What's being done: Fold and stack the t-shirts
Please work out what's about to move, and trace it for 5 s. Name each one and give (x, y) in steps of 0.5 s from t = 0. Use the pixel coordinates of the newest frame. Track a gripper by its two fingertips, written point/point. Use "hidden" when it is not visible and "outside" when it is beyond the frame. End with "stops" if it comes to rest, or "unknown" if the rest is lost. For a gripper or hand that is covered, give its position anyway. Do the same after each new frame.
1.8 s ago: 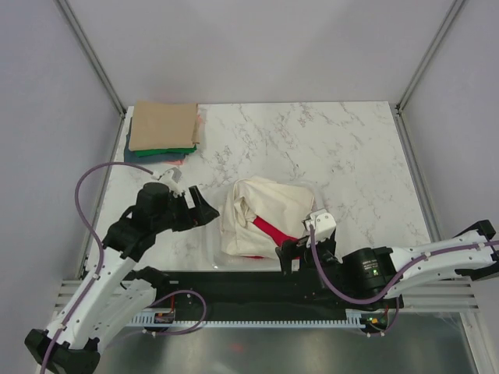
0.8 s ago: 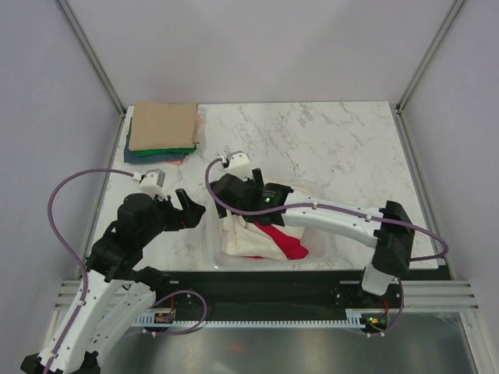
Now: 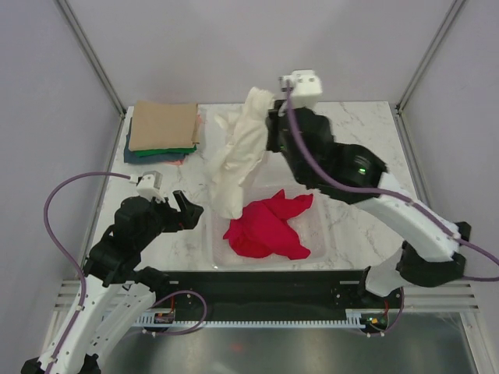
cream t-shirt: (238, 152) (385, 249) (435, 283) (435, 283) (435, 283) (435, 283) (435, 283) (435, 283) (435, 283) (435, 283) (414, 256)
red t-shirt: (267, 226) (267, 226) (267, 226) (267, 226) (278, 205) (329, 166) (370, 134) (378, 125) stops
white plastic basket: (267, 225) (267, 225) (267, 225) (267, 225) (277, 201) (329, 160) (372, 129) (383, 121) stops
robot's right gripper: (271, 118)/(272, 118) (401, 157)/(421, 164) (293, 191)/(324, 186) (299, 200)/(325, 198) (312, 188)/(315, 188) (385, 177)/(387, 180) (412, 160)/(413, 163) (414, 139)/(417, 159) (435, 133)/(444, 160) (424, 205)/(436, 233) (400, 233)/(400, 234)

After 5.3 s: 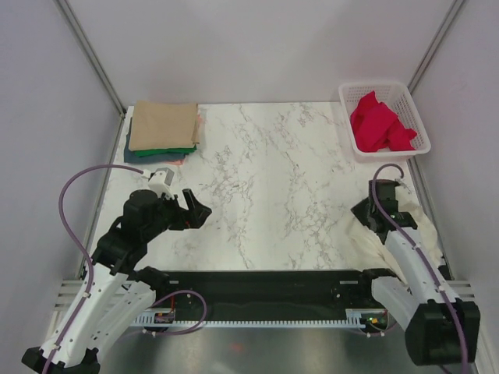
cream t-shirt: (396, 234) (312, 211) (296, 208) (299, 208) (299, 208) (299, 207) (286, 209) (252, 223) stops
robot's left gripper: (187, 210)/(210, 209) (186, 209)/(209, 209) (199, 214)/(220, 215) (254, 258)/(275, 268) (276, 256)/(298, 262) (293, 255)/(293, 255) (217, 203)/(217, 203) (187, 229)/(187, 229) stops
robot's right gripper: (355, 210)/(355, 210) (309, 180)/(309, 180) (322, 200)/(346, 215) (327, 208)/(350, 222) (329, 210)/(352, 223) (329, 211)/(352, 224) (326, 215)/(349, 227) (302, 227)/(321, 237) (295, 229)/(307, 237) (307, 210)/(316, 216) (305, 215)/(315, 221)

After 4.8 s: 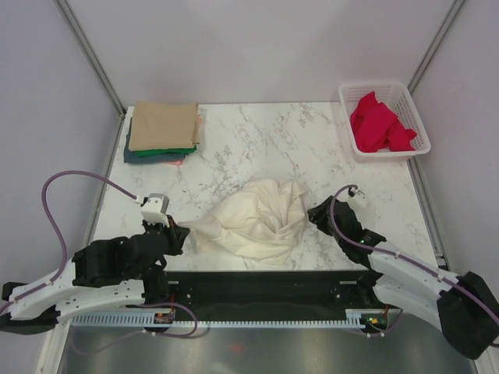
cream t-shirt: (251, 221) (251, 221) (251, 221) (250, 218) (245, 197) (251, 187) (299, 207) (283, 214) (285, 213) (284, 211) (277, 195)
robot's left gripper: (188, 229)/(188, 229) (188, 229)/(188, 229) (188, 229)/(188, 229) (188, 229)/(188, 229) (150, 197)/(150, 197) (107, 153)/(107, 153) (164, 113)/(164, 113) (214, 103)/(237, 115) (205, 125)/(230, 131) (214, 180)/(235, 182) (211, 151)/(231, 152)
robot's right gripper: (309, 210)/(319, 217) (303, 207)/(313, 214) (302, 204)/(309, 210) (304, 211)/(304, 211) (353, 136)/(353, 136) (445, 128)/(445, 128) (467, 106)/(467, 106) (336, 129)/(358, 131) (330, 143)/(357, 149) (305, 173)/(328, 176) (289, 146)/(310, 150)

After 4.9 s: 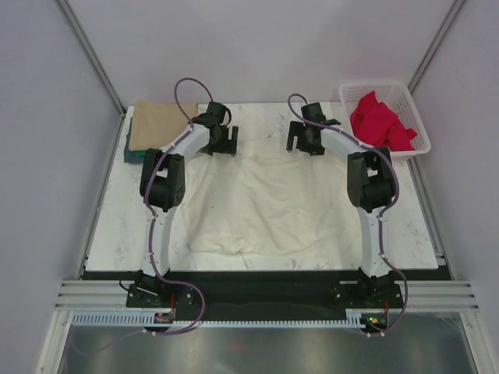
cream t-shirt: (277, 197) (278, 182) (278, 182) (278, 182) (279, 181) (281, 177) (281, 176) (281, 176) (281, 176) (280, 178) (279, 180)
robot's left gripper: (213, 154)/(233, 155) (204, 137)/(227, 138) (191, 223)/(209, 219) (197, 249)/(212, 243) (213, 224)/(213, 224) (206, 206)/(223, 202) (198, 220)/(216, 215) (204, 204)/(216, 197) (214, 201)/(218, 199) (214, 196)/(214, 196) (200, 215)/(200, 215)
robot's right gripper: (291, 151)/(312, 154) (287, 140)/(307, 143) (286, 170)/(310, 172) (285, 232)/(308, 234) (285, 228)/(307, 230) (282, 225)/(304, 227) (281, 224)/(302, 226) (279, 224)/(301, 225) (278, 223)/(300, 224) (278, 223)/(299, 224) (286, 228)/(308, 230)

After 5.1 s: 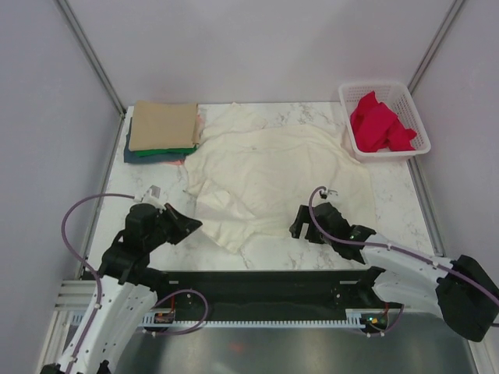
cream t-shirt: (278, 181) (273, 183) (274, 183) (274, 183) (274, 184) (274, 185) (274, 181) (274, 173) (274, 168) stops
robot's left gripper: (200, 222)/(200, 222) (199, 248)/(199, 248) (201, 233)/(201, 233) (206, 228)/(206, 228) (205, 229)/(205, 229) (198, 239)/(198, 239) (203, 209)/(203, 209) (206, 164)/(206, 164) (206, 153)/(206, 153) (192, 153)/(204, 151) (178, 203)/(189, 196)
robot's right gripper: (291, 228)/(314, 232) (331, 223)/(353, 239) (367, 219)/(385, 241) (364, 236)/(371, 246) (368, 236)/(368, 236) (371, 227)/(371, 227) (364, 215)/(364, 215) (361, 191)/(361, 191) (365, 190)/(365, 190) (350, 175)/(367, 193) (359, 198)/(375, 218)

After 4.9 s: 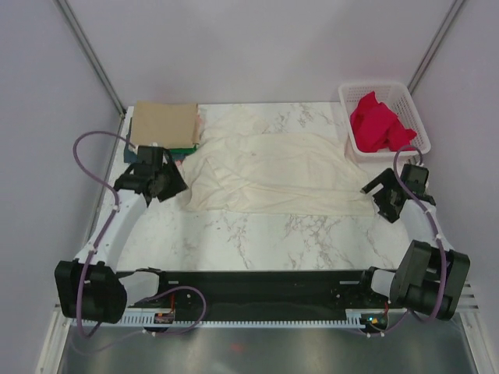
cream t-shirt: (274, 167) (274, 167) (274, 167) (272, 184) (271, 191) stops
robot's left gripper: (175, 193)/(187, 187) (183, 213)/(194, 202) (189, 203)/(189, 203) (170, 207)/(170, 206) (164, 214)/(171, 203) (165, 205)/(175, 198) (167, 204)/(177, 198) (167, 204)/(177, 198) (168, 204)/(177, 198) (170, 206)/(179, 200) (180, 225)/(194, 216)
robot's right gripper: (363, 191)/(379, 210) (356, 206)/(368, 221) (363, 205)/(363, 205) (368, 224)/(368, 224) (364, 214)/(375, 235) (363, 212)/(372, 229) (353, 216)/(360, 227) (357, 217)/(358, 219) (358, 199)/(363, 207) (360, 171)/(372, 186) (359, 211)/(373, 229)

